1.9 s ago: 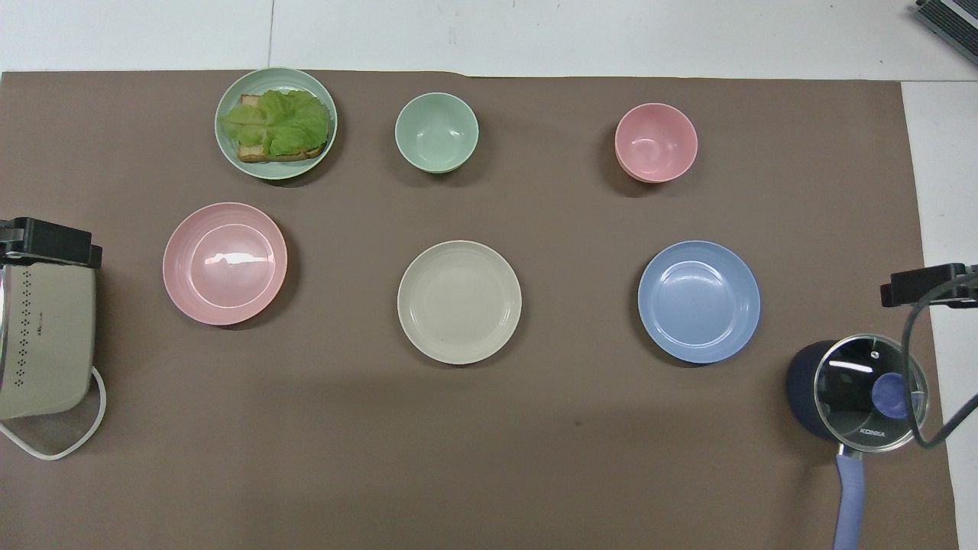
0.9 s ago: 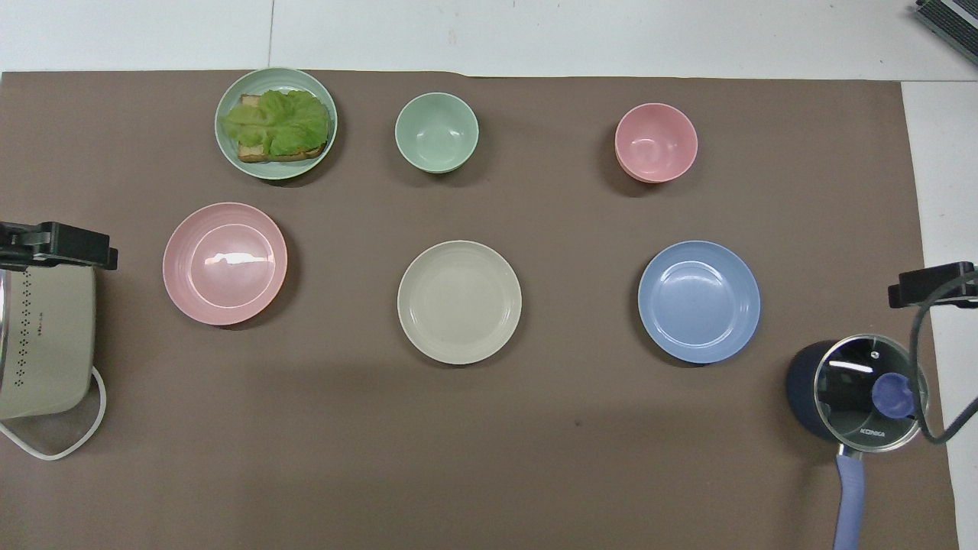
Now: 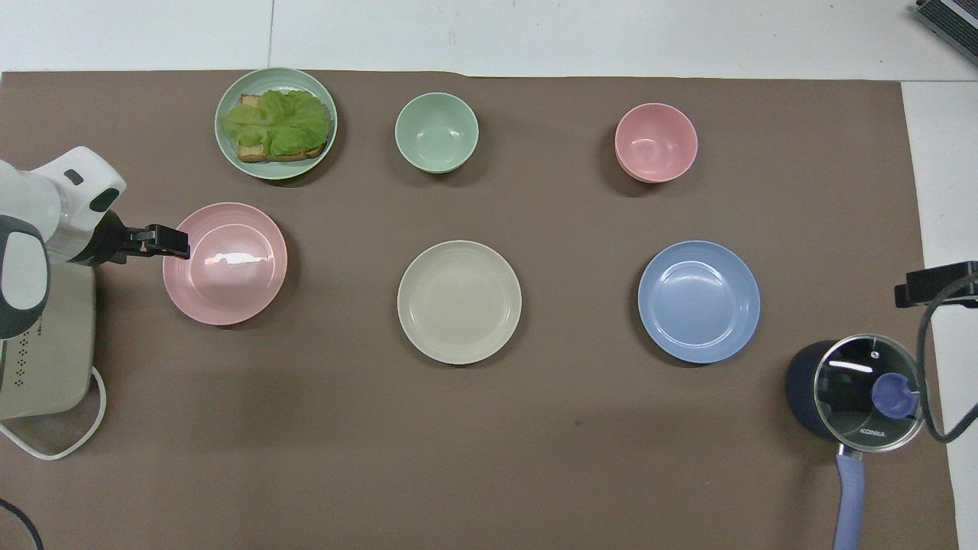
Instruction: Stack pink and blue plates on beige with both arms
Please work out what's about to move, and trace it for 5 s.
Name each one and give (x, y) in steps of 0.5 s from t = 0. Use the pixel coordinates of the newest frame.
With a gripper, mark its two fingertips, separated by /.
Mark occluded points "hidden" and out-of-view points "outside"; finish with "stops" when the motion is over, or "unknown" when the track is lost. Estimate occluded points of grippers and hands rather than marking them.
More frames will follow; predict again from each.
pink plate: (225, 263) (225, 263) (225, 263) (235, 266) (238, 275) (250, 273) (349, 269) (415, 265) (450, 283) (457, 295) (457, 299)
robot's left gripper: (181, 248)/(121, 253) (186, 254)/(131, 261) (194, 268)/(143, 274) (177, 273)/(169, 274) (173, 276)/(170, 276) (178, 273)/(175, 274) (277, 274)/(274, 274) (345, 271)/(342, 272) (392, 291)/(389, 291) (394, 301)/(391, 302) (408, 296)/(376, 303)
robot's right gripper: outside/(904, 296) outside/(904, 296) outside/(904, 296) outside/(904, 296) outside/(904, 296) outside/(903, 296) outside/(903, 296) outside/(903, 297) outside/(903, 297) (975, 293)/(888, 289) (921, 284)/(842, 281)

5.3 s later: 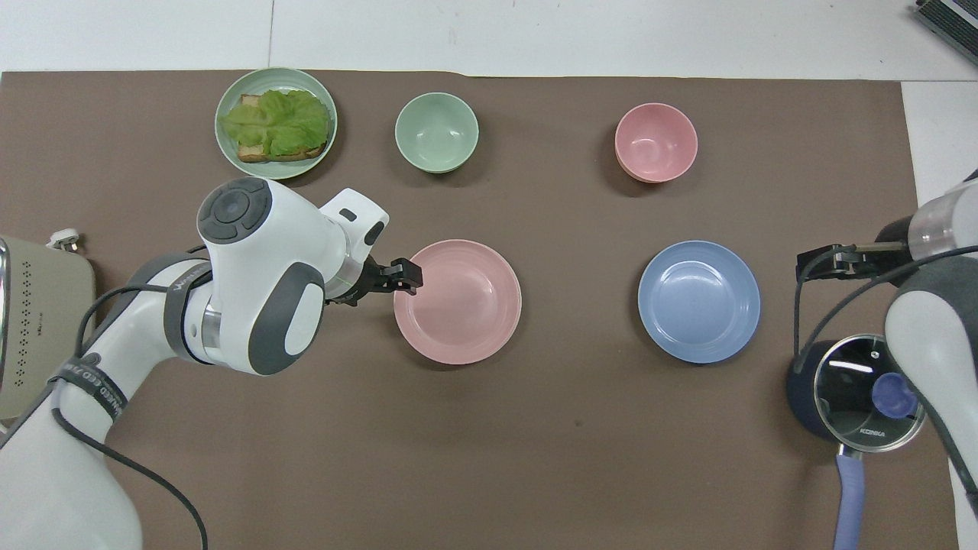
blue plate: (698, 301) (698, 301) (698, 301) (695, 294) (692, 278) (668, 281) (565, 278) (476, 290) (465, 299) stops
robot's left gripper: (409, 285)/(356, 296) (293, 240)/(234, 250) (213, 237)/(146, 240) (170, 239)/(91, 242) (137, 244)/(51, 249) (134, 244)/(48, 249) (134, 244)/(48, 249) (100, 242)/(14, 252) (82, 241)/outside stops
robot's right gripper: (874, 275)/(803, 274) (795, 263)/(740, 266) (776, 276)/(727, 280) (756, 281)/(734, 283) (753, 271)/(751, 271) (739, 270)/(736, 271) (635, 276)/(632, 276) (541, 291)/(539, 291) (527, 299)/(524, 299) (521, 303)/(519, 303) (532, 303)/(510, 303)

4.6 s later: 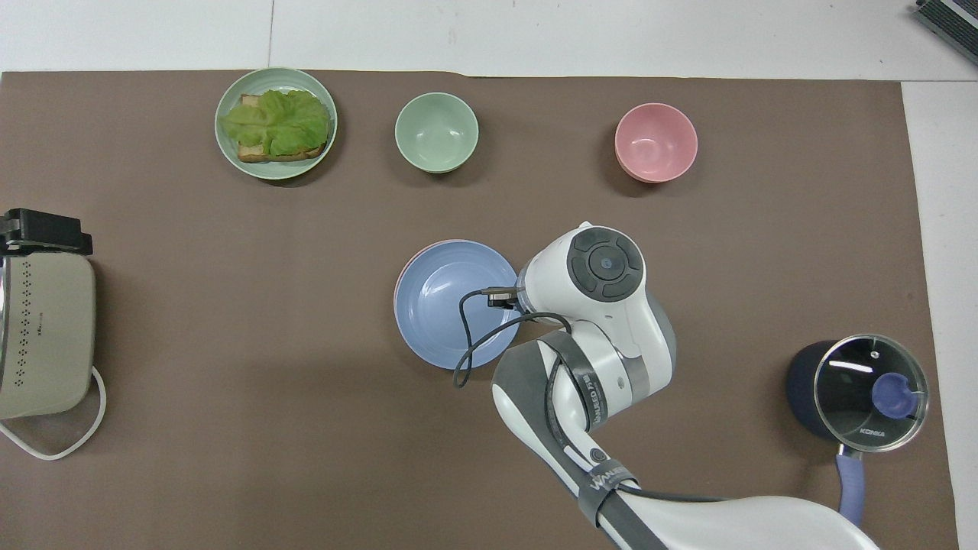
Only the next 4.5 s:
robot's right gripper: (522, 303)/(519, 303) (536, 303)/(506, 303) (579, 274)/(523, 270) (684, 234)/(619, 230) (819, 233)/(740, 226) (927, 257)/(842, 252) (971, 280)/(881, 272) (964, 285)/(875, 284) stops

